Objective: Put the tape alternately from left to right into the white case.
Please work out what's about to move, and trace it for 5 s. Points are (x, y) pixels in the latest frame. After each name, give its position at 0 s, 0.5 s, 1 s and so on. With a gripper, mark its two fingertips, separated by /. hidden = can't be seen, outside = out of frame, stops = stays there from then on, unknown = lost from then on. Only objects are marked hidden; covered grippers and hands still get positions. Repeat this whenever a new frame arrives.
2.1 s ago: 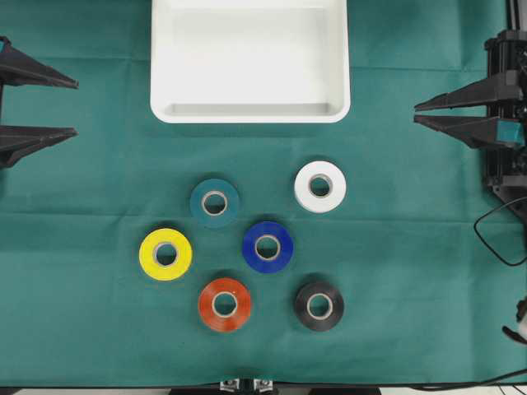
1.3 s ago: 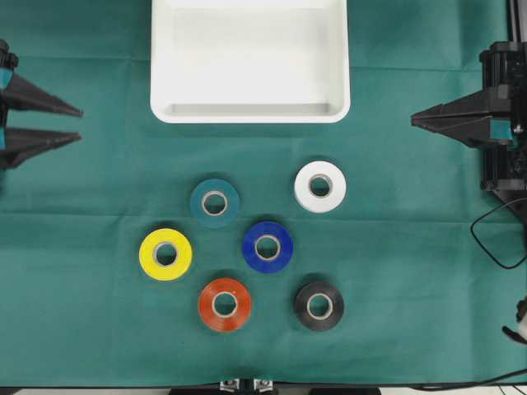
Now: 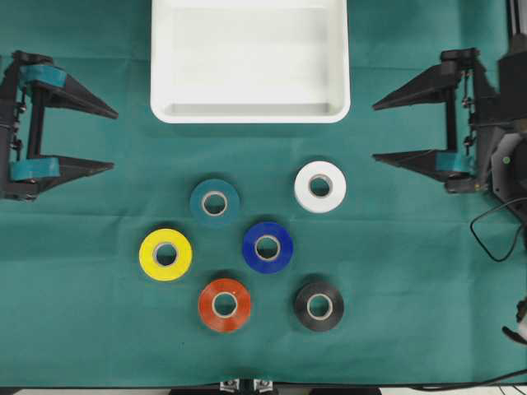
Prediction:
robot's left gripper: (116, 119)/(111, 164) (137, 127)/(136, 168) (148, 131)/(147, 172) stops
robot's right gripper: (381, 161)/(380, 102) (347, 168)/(350, 112) (331, 172)/(335, 119) (332, 181)/(335, 128) (326, 211)/(326, 159) (304, 227)/(303, 175) (281, 241)/(285, 192) (270, 248)/(276, 200) (261, 252)/(269, 205) stops

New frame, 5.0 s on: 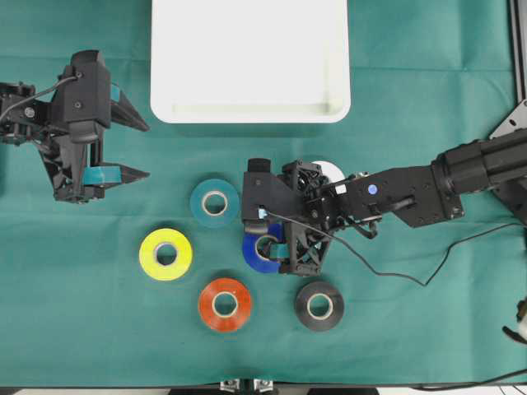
blue tape roll: (268, 247) (267, 244) (269, 239) (272, 234) (287, 189) (301, 117) (305, 79) (306, 73) (306, 78) (305, 84) (305, 84)
robot's right gripper: (262, 252)/(270, 208) (262, 235)/(264, 220) (263, 233)/(265, 217) (268, 230)/(270, 214) (278, 178)/(282, 162) (303, 101)/(310, 87) (310, 60)/(318, 47) (305, 63)/(313, 51) (305, 65)/(313, 52) (301, 79)/(323, 43) (298, 81)/(320, 44)

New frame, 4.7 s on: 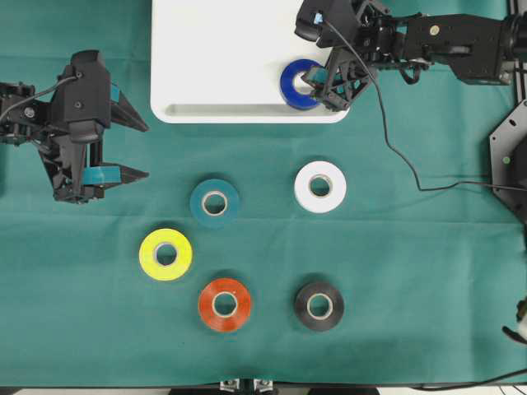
robot's left gripper: (147, 132)/(147, 172) (147, 132)/(147, 172) (147, 132)/(147, 172) (148, 132)/(147, 172) (148, 132)/(148, 172) (146, 157)/(145, 196) (146, 197)/(147, 234) (161, 205)/(163, 241) (167, 215)/(169, 250) (165, 216)/(168, 250) (166, 232)/(166, 236)
robot's right gripper: (301, 79)/(323, 43) (299, 93)/(319, 54) (302, 139)/(313, 95) (311, 185)/(313, 139) (314, 197)/(313, 150) stops

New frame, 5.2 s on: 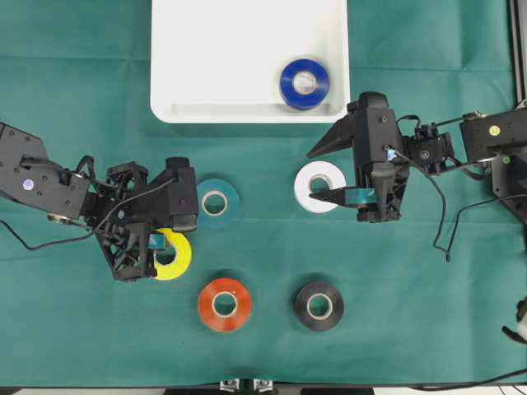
yellow tape roll: (165, 253) (166, 254) (156, 242) (169, 180) (176, 110) (183, 93) (193, 84) (195, 81) stops
robot's left gripper: (166, 232)/(166, 236) (166, 231)/(166, 236) (157, 219)/(157, 223) (168, 160)/(169, 164) (174, 90)/(174, 94) (178, 63)/(179, 68) (194, 65)/(195, 69) (194, 62)/(195, 66) (187, 40)/(198, 82) (183, 44)/(193, 86) (177, 86)/(180, 131)

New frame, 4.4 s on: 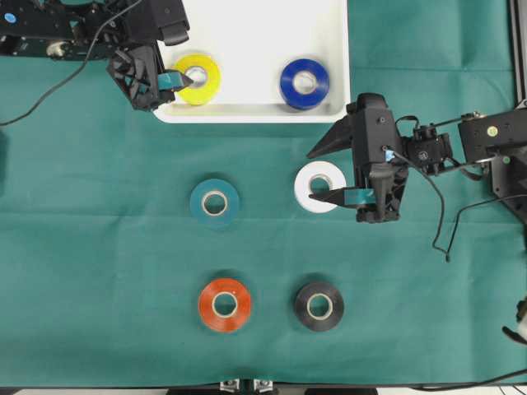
white tape roll: (319, 187) (319, 187) (319, 187) (319, 187) (319, 187) (319, 187) (319, 187) (319, 187) (318, 184) (311, 182) (306, 188)
robot's left gripper: (182, 42)/(193, 83) (178, 77)/(183, 121) (170, 115)/(169, 161) (174, 138)/(171, 184) stops
robot's right gripper: (313, 200)/(313, 154) (313, 200)/(313, 154) (313, 200)/(313, 154) (313, 200)/(313, 154) (321, 217)/(322, 173) (327, 220)/(331, 178) (317, 223)/(322, 182) (312, 222)/(318, 182) (312, 210)/(314, 194) (308, 209)/(310, 193) (305, 217)/(305, 200)

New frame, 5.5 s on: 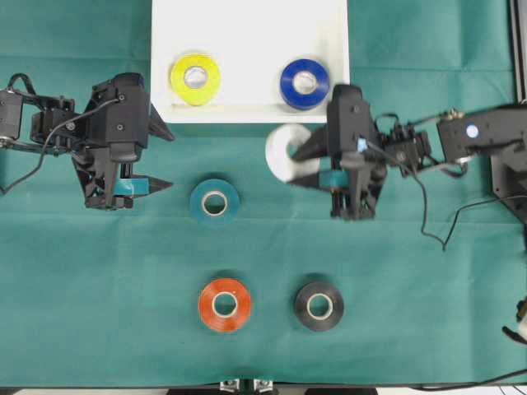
white tape roll: (293, 153) (305, 65) (321, 29) (315, 30) (307, 34) (302, 37) stops
robot's left gripper: (173, 138)/(170, 184) (173, 138)/(170, 184) (172, 139)/(170, 185) (172, 139)/(169, 184) (172, 139)/(169, 185) (172, 139)/(169, 185) (172, 139)/(169, 185) (172, 139)/(169, 185) (171, 139)/(169, 185) (171, 139)/(169, 184) (168, 157)/(168, 201)
robot's right gripper: (291, 183)/(292, 166) (293, 92)/(298, 76) (306, 55)/(313, 41) (303, 55)/(310, 41) (301, 57)/(312, 37) (297, 65)/(315, 30) (299, 69)/(317, 33) (305, 105)/(317, 65) (303, 158)/(307, 114) (309, 185)/(308, 140) (310, 185)/(309, 141)

